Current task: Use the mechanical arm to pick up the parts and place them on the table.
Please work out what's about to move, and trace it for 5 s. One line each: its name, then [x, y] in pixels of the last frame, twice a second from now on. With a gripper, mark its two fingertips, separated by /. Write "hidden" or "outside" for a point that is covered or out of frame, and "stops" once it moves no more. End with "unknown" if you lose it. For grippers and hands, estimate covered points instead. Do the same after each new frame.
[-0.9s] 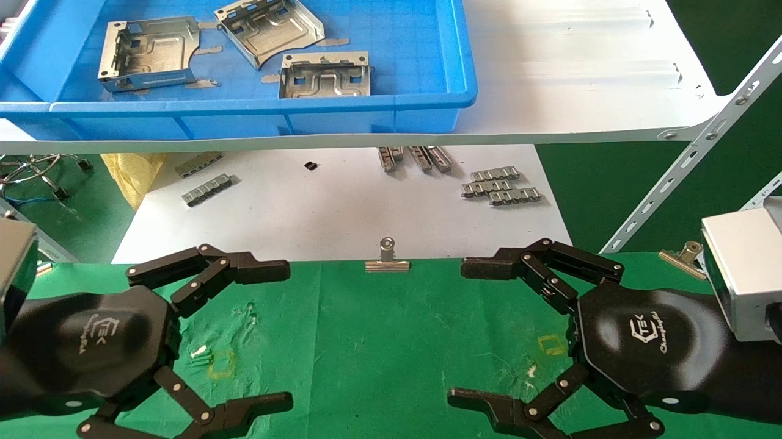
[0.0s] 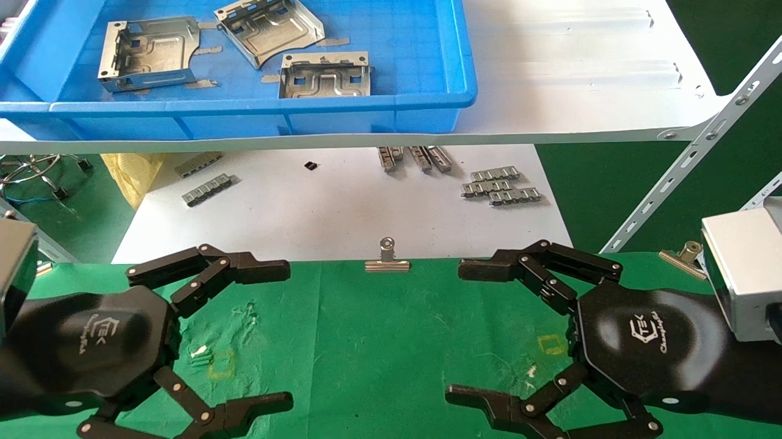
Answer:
stamped metal bracket: [270, 26] [270, 26] [270, 26] [270, 26] [270, 26] [270, 26] [270, 26] [270, 26] [274, 23] [278, 66] [280, 139]
robot's left gripper: [289, 385]/[286, 276] [289, 385]/[286, 276] [289, 385]/[286, 277] [298, 295]/[286, 198] [306, 52]/outside outside [283, 11]/outside [266, 10]/outside [255, 7]/outside outside outside
robot's right gripper: [456, 398]/[459, 272] [446, 380]/[449, 284] [436, 349]/[438, 307] [434, 332]/[435, 322] [434, 330]/[435, 324] [434, 330]/[435, 324] [434, 332]/[435, 322] [436, 348]/[438, 307] [445, 379]/[449, 284] [456, 398]/[459, 272] [458, 401]/[461, 271]

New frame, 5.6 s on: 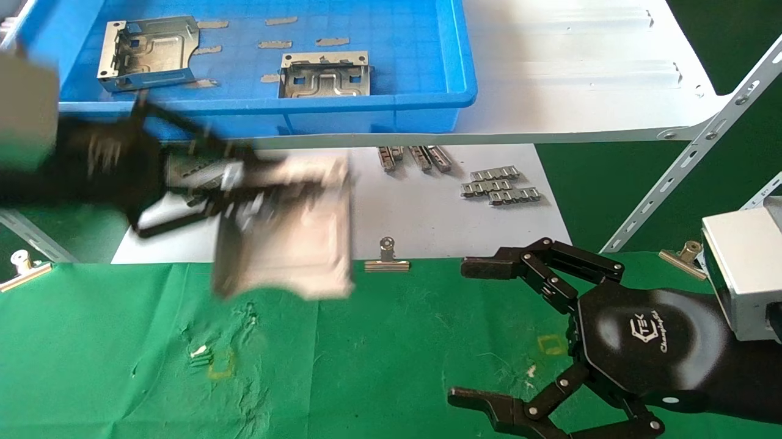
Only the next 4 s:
stamped metal bracket: [283, 227] [245, 298] [216, 355] stops
robot's left gripper: [267, 183]/[266, 171] [215, 303]/[215, 294] [215, 325]/[216, 316] [225, 326]/[226, 308] [229, 342]/[229, 299] [237, 349]/[236, 286] [261, 350]/[257, 276] [278, 353]/[272, 271] [287, 369]/[283, 273]

